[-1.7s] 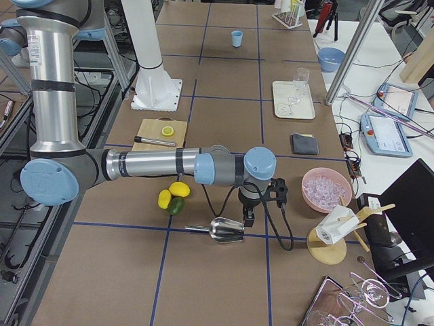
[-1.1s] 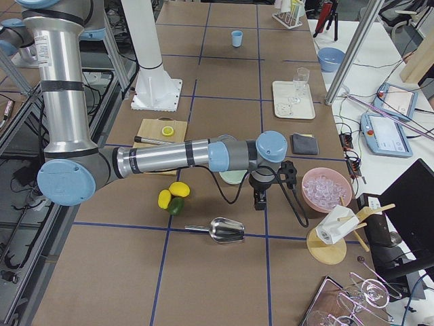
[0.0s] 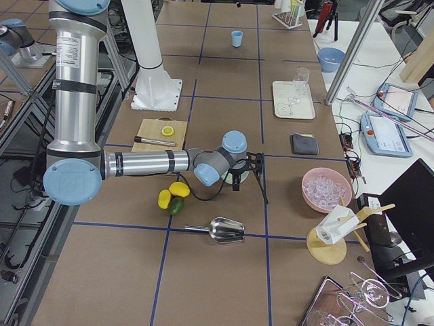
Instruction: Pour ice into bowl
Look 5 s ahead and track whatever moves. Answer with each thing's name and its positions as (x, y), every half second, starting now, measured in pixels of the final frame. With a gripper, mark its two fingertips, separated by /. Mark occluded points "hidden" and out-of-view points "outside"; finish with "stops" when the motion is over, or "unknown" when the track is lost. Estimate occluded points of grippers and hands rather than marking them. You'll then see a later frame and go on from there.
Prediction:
pale green bowl: (233, 171) (233, 171) (237, 160) (240, 148) (244, 134) (246, 94) (241, 77) (238, 70) stops
robot's left gripper: (243, 0)/(240, 7) (242, 2)/(239, 9) (242, 5)/(239, 11) (239, 12)/(237, 18) (234, 17)/(233, 23) (228, 27)/(228, 33) (229, 33)/(229, 39) (231, 34)/(231, 41) (231, 34)/(231, 41) (232, 37)/(232, 44) (234, 38)/(235, 45)
robot's right gripper: (238, 169)/(237, 187) (232, 174)/(231, 190) (229, 178)/(229, 182) (230, 169)/(230, 170) (242, 142)/(241, 143) (241, 102)/(241, 103) (235, 80)/(235, 81) (238, 77)/(238, 78) (235, 78)/(234, 79) (233, 70)/(231, 79) (233, 66)/(231, 77)

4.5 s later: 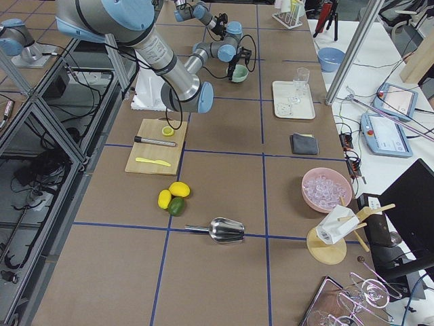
light blue cup: hidden hidden hidden hidden hidden hidden (248, 35) (246, 42) (245, 43) (245, 43) hidden
robot's left gripper: (232, 37)/(232, 44) (234, 38)/(235, 45) (237, 35)/(237, 43) (238, 37)/(239, 44) (244, 34)/(244, 40) (249, 34)/(248, 40) (251, 34)/(250, 42) (248, 41)/(246, 49) (248, 42)/(245, 51) (249, 41)/(245, 51) (247, 45)/(241, 54)
robot's right gripper: (233, 70)/(231, 79) (233, 66)/(231, 77) (234, 66)/(231, 76) (235, 66)/(232, 76) (237, 64)/(233, 76) (238, 76)/(234, 88) (239, 82)/(235, 94) (239, 85)/(236, 98) stops

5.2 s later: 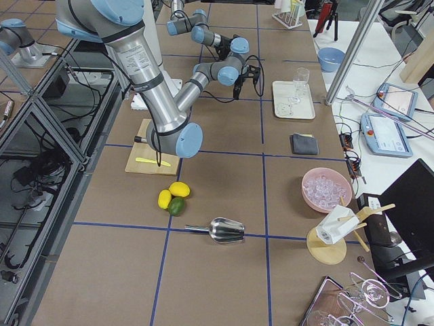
robot's left gripper: (246, 46)/(240, 54) (247, 45)/(241, 51) (247, 46)/(241, 51) (247, 46)/(242, 50) (248, 46)/(243, 50) (248, 45)/(243, 52) (248, 45)/(244, 53) (246, 42)/(243, 52) (244, 39)/(242, 49) (241, 33)/(238, 43) (240, 33)/(237, 41)

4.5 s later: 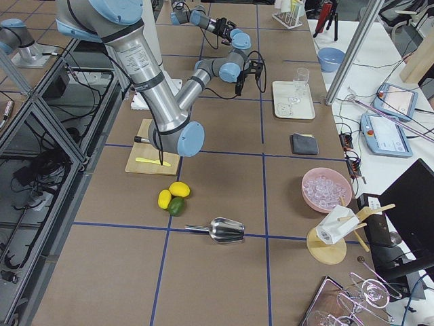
robot's left gripper: (241, 33)/(238, 43) (240, 32)/(237, 41) (241, 29)/(238, 37) (240, 31)/(239, 37) (240, 33)/(239, 39) (240, 36)/(239, 42) (238, 34)/(236, 40) (237, 30)/(234, 37) (237, 30)/(234, 36) (242, 21)/(238, 29) (247, 14)/(243, 22)
robot's right gripper: (243, 82)/(239, 95) (242, 81)/(239, 94) (242, 81)/(239, 94) (242, 80)/(239, 93) (242, 79)/(238, 92) (242, 79)/(238, 92) (242, 78)/(238, 92) (240, 76)/(237, 90) (238, 74)/(235, 88) (235, 71)/(232, 83) (238, 70)/(236, 81)

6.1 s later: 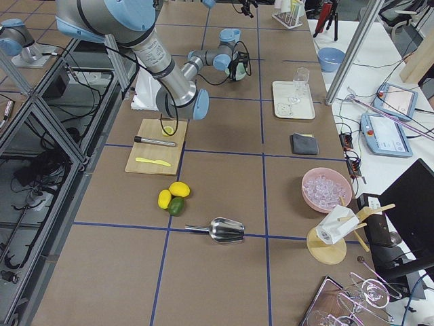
pale green bowl: (236, 71) (237, 73) (238, 74) (240, 102) (240, 135) (233, 159) (229, 176) (229, 177) (229, 177) hidden hidden
robot's left gripper: (257, 7)/(253, 17) (257, 7)/(253, 15) outside/(263, 5) outside/(256, 5) (252, 0)/(249, 6) stops
robot's right gripper: (234, 79)/(234, 80) (233, 73)/(233, 73) (235, 79)/(235, 80) (243, 107)/(243, 107) (238, 151)/(238, 152) (229, 175)/(229, 176) (229, 184)/(229, 187) (233, 192)/(235, 209) (232, 201)/(236, 223) (230, 203)/(233, 228) (230, 201)/(231, 226)

